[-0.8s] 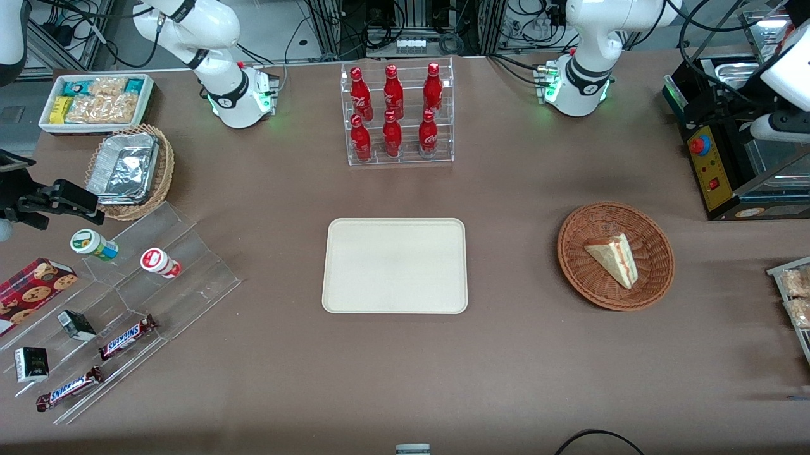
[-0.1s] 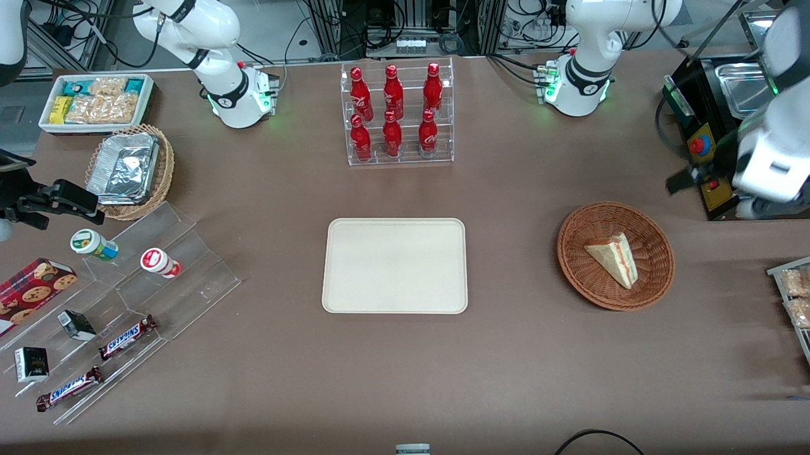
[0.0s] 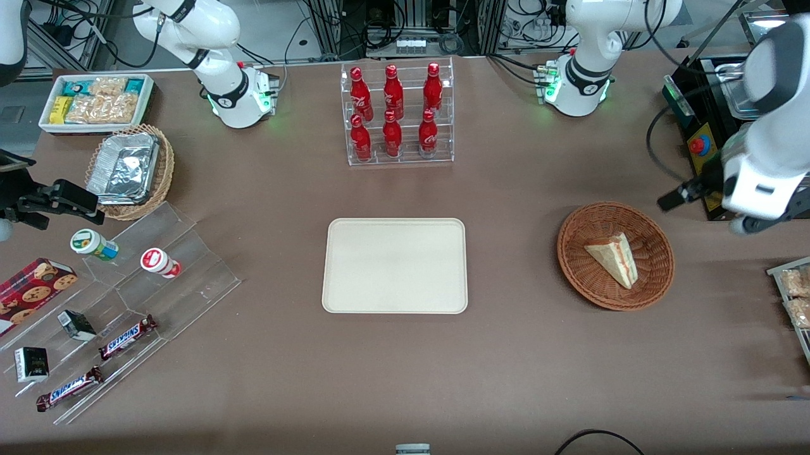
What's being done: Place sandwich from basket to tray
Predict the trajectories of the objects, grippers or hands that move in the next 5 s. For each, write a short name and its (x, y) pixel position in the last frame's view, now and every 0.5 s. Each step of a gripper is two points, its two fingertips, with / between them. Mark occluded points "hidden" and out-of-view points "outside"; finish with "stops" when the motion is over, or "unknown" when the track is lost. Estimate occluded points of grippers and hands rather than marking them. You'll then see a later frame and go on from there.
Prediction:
triangular sandwich: (614, 259) (614, 259) (614, 259) (614, 259) (620, 255) (615, 227) (549, 208) (484, 220) (441, 238) (434, 249) (427, 260)
gripper: (664, 203)/(705, 183) (629, 243)/(656, 220) (612, 255)/(632, 230) (602, 257)/(622, 234) (612, 249)/(620, 241) (613, 210)/(621, 204) (548, 181)/(559, 178) (475, 196)/(485, 196) (434, 222)/(444, 222) (425, 238)/(434, 238) (423, 246)/(433, 245)

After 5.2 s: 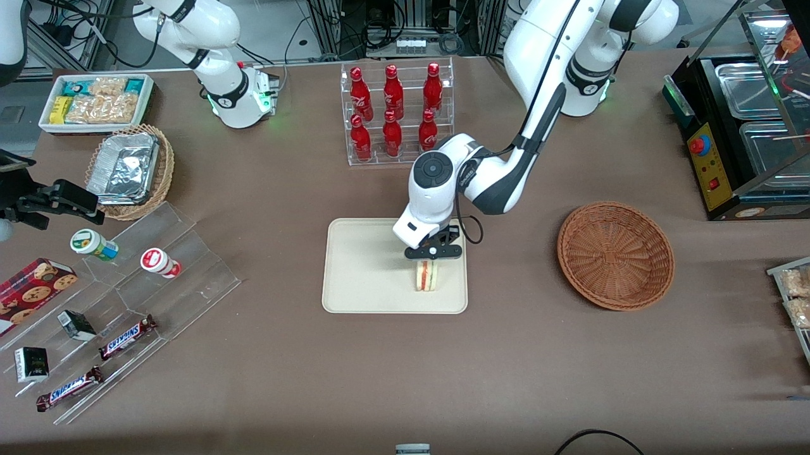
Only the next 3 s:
gripper: (423, 248)/(436, 247) (413, 250)/(444, 248) (411, 222)/(450, 219) (464, 170)/(512, 167) (572, 139)/(627, 139) (663, 151)/(719, 153) unknown

